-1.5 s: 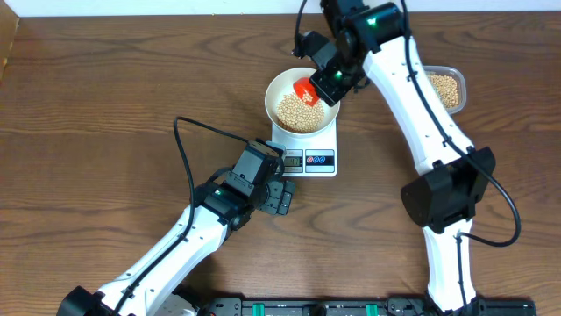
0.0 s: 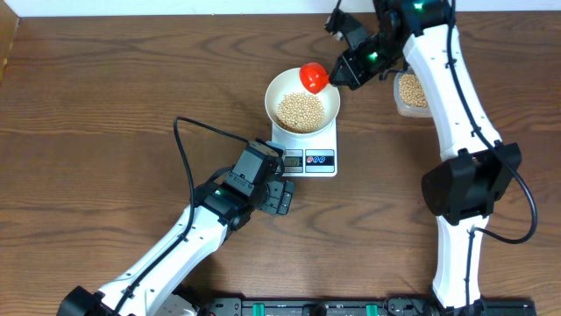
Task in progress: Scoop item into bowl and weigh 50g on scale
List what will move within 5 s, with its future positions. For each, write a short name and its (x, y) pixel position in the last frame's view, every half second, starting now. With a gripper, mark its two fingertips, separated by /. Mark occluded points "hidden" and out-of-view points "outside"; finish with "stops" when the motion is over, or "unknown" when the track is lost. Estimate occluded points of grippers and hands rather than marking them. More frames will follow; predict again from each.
red measuring scoop: (323, 79) (321, 80) (319, 81) (319, 81) (319, 81) (317, 87) (314, 92) (331, 77) (348, 62) (377, 46) (428, 51)
robot's right gripper: (332, 81)/(332, 81) (333, 81)/(333, 81) (330, 82)/(330, 82) (329, 82)/(329, 82) (330, 83)/(330, 83) (328, 90)/(328, 90) (321, 97)/(321, 97) (324, 93)/(324, 93) (329, 81)/(329, 81) (391, 49)/(391, 49) (442, 58)/(442, 58)

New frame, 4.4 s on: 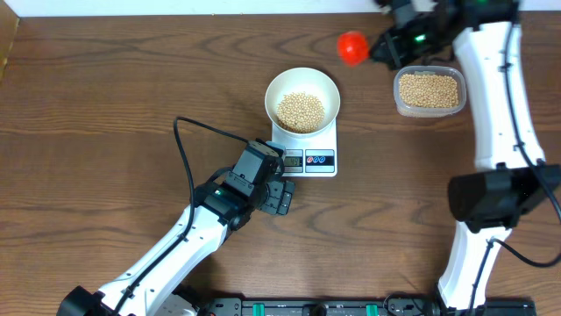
red measuring scoop: (362, 50) (419, 48) (439, 61) (439, 72) (436, 80) (434, 79) (431, 80) (425, 84) (419, 83) (412, 77) (405, 71)
robot's right gripper: (377, 53)/(377, 53) (437, 57)/(437, 57) (449, 65)/(449, 65) (446, 77)/(446, 77) (442, 83)/(442, 83) (440, 84)/(440, 84) (436, 83)/(436, 83) (425, 92)/(425, 92) (434, 89)/(434, 89) (436, 83)/(436, 83) (417, 77)/(417, 77)

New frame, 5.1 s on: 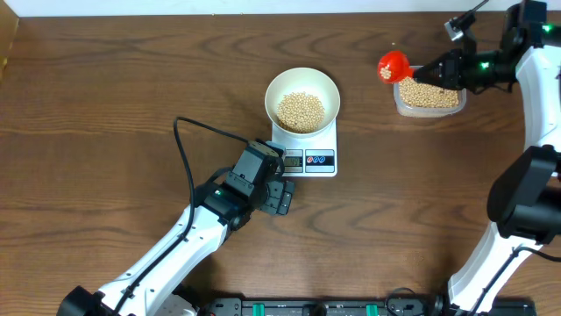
red measuring scoop: (404, 70) (366, 77) (333, 83) (325, 86) (326, 85) (326, 85) (324, 86) (323, 86) (325, 84) (327, 81) (330, 79)
robot's right gripper: (412, 76)/(412, 76) (366, 83)/(366, 83) (344, 86)/(344, 86) (334, 90)/(334, 90) (335, 89)/(335, 89) (335, 88)/(335, 88) (334, 88)/(334, 88) (332, 89)/(332, 89) (330, 89)/(330, 89) (340, 82)/(340, 82) (341, 82)/(341, 82)

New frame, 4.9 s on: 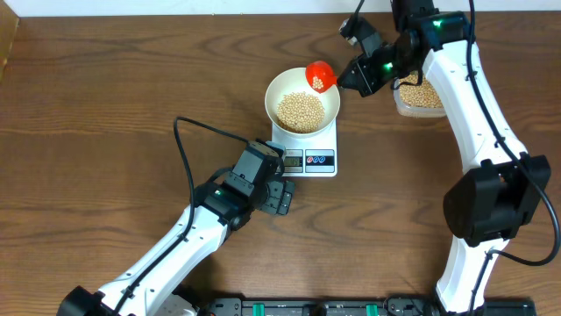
red measuring scoop: (330, 79) (330, 80) (325, 85) (322, 87) (325, 83) (328, 80) (328, 81) (324, 83) (344, 69) (420, 49) (461, 65)
robot's right gripper: (340, 82)/(340, 82) (342, 82)/(342, 82) (331, 90)/(331, 90) (333, 91)/(333, 91) (327, 91)/(327, 91) (340, 83)/(340, 83) (338, 84)/(338, 84) (335, 87)/(335, 87) (353, 72)/(353, 72) (441, 57)/(441, 57) (467, 79)/(467, 79)

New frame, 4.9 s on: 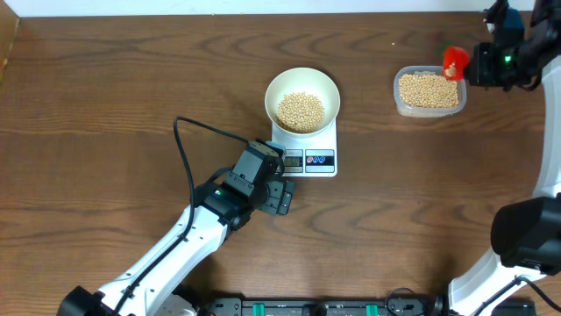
red measuring scoop: (461, 65) hidden hidden (443, 63) (470, 61) (461, 83) (453, 97) (451, 99) stops
robot's right gripper: (467, 74)/(467, 74) (457, 83)/(457, 83) (436, 84)/(436, 84) (443, 64)/(443, 64) (478, 71)/(478, 71) (463, 96)/(463, 96) (456, 104)/(457, 104) (455, 103)/(457, 106) (453, 109)/(456, 115) (453, 110)/(456, 117) (446, 108)/(449, 114)

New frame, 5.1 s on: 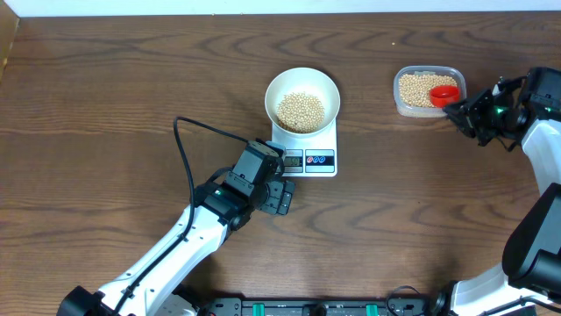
robot's right gripper: (445, 108)/(447, 113) (441, 107)/(448, 124) (456, 97)/(480, 126) (458, 108)/(490, 128) (454, 144)/(498, 154) (458, 147)/(505, 157) (451, 147)/(504, 146) (432, 163)/(488, 157) (422, 175)/(474, 170) stops

